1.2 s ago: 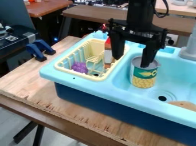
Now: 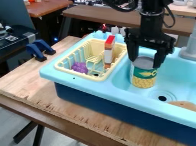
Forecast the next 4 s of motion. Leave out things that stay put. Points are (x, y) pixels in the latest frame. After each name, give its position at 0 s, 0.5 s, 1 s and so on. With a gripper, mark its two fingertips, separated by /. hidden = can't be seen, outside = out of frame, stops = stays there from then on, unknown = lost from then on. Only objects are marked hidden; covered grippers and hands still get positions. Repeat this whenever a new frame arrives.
green and yellow corn can: (144, 72) (144, 72) (144, 72) (144, 72) (144, 72) (147, 73) (160, 77) (173, 81) (186, 85)
black robot gripper: (133, 61)/(156, 68) (135, 59)/(158, 65) (138, 57)/(160, 63) (140, 63)/(162, 69) (140, 65)/(162, 70) (144, 67)/(167, 70) (155, 68)/(179, 69) outside outside

